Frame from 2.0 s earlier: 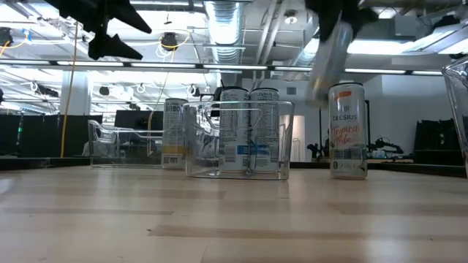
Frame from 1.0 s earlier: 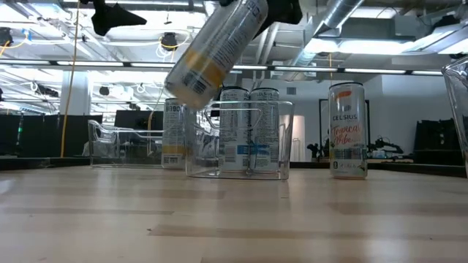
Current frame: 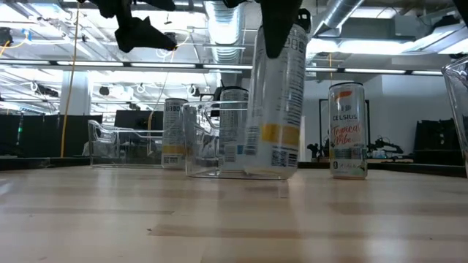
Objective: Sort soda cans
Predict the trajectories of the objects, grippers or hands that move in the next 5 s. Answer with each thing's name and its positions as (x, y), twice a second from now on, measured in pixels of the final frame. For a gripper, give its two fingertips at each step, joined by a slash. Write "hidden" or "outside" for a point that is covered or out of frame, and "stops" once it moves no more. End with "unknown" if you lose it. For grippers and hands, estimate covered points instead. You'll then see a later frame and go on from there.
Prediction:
white Celsius can with yellow band: (276, 102) (276, 109) (276, 110) (276, 110) (276, 110) (242, 73) (190, 37) (163, 56) (161, 98) (160, 130) (161, 137)
robot's left gripper: (175, 45)/(175, 9) (192, 29)/outside (237, 19)/outside (283, 47)/(288, 8) (287, 77)/(295, 46) (277, 34)/outside (190, 16)/(194, 1) (160, 35)/(169, 31) (161, 79)/(171, 76) (163, 109)/(173, 107) (163, 117)/(176, 115)
robot's right gripper: (273, 59)/(282, 75) (263, 52)/(278, 77) outside outside outside outside outside outside outside outside outside

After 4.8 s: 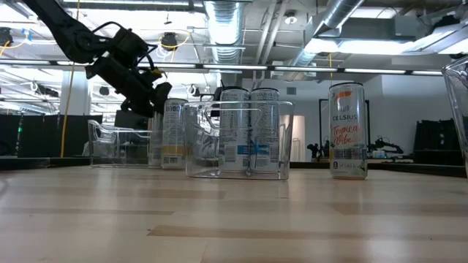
Celsius Tropical Vibe can: (348, 131) (348, 131) (348, 131) (348, 131) (348, 131) (346, 125) (341, 116) (337, 106) (317, 104) (285, 108) (253, 112)
robot's left gripper: (164, 117)/(174, 116) (161, 114)/(177, 110) (141, 68)/(158, 61) (138, 54)/(150, 38) (143, 52)/(153, 31) (145, 47)/(153, 22) (149, 25)/outside (149, 10)/outside (156, 11)/outside (148, 20)/outside (157, 27)/outside
robot's right gripper: outside outside (288, 28)/(309, 39) (333, 67)/(351, 70) (335, 79)/(355, 91) (331, 96)/(352, 107) (339, 95)/(353, 102) (343, 53)/(361, 76) (264, 8)/(284, 47) (237, 45)/(250, 69) (244, 61)/(252, 76)

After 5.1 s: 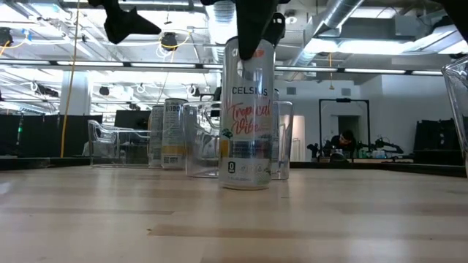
Celsius Tropical Vibe can: (247, 113) (245, 113) (244, 113) (244, 113) (244, 113) (244, 113) (244, 113) (243, 113) (234, 115) (178, 41) (143, 57)
robot's left gripper: (161, 30)/outside (180, 46)/(173, 6) (195, 23)/outside (207, 22)/outside (231, 35)/outside (246, 56)/(235, 27) (257, 73)/(242, 47) (271, 65)/(263, 43) (263, 66)/(255, 48) (205, 14)/outside (159, 32)/(162, 22)
robot's right gripper: (247, 62)/(255, 76) (242, 51)/(252, 75) outside/(261, 19) outside outside outside outside outside outside outside outside

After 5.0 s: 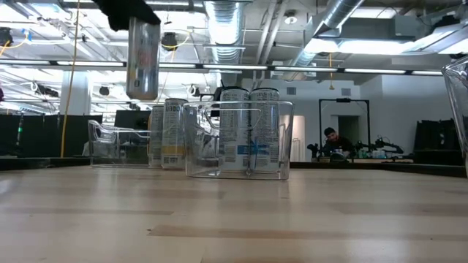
Celsius Tropical Vibe can: (143, 57) (147, 83) (151, 108) (147, 125) (147, 127) (148, 131) stops
robot's left gripper: (159, 32)/(162, 22) (155, 59)/(163, 56) (156, 85)/(166, 82) (153, 100)/(163, 97) (152, 102)/(163, 99) (154, 99)/(165, 96) (159, 118)/(172, 114) (156, 95)/(167, 91) (147, 31)/(155, 19) outside outside

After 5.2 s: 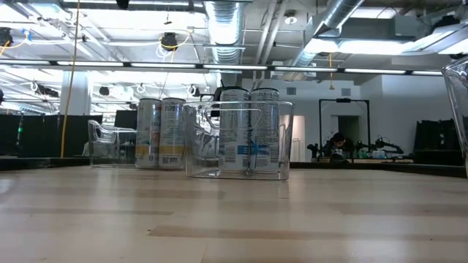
robot's left gripper: outside outside outside (152, 1)/(152, 1) (137, 12)/(137, 12) (120, 32)/(120, 32) (121, 60)/(121, 60) (114, 75)/(114, 75) (113, 72)/(113, 72) (114, 79)/(114, 79) (111, 80)/(111, 80)
robot's right gripper: outside outside outside outside outside (388, 15)/(388, 15) (390, 26)/(390, 26) (374, 47)/(374, 47) (376, 55)/(376, 55) (380, 64)/(380, 64) (380, 64)/(380, 64)

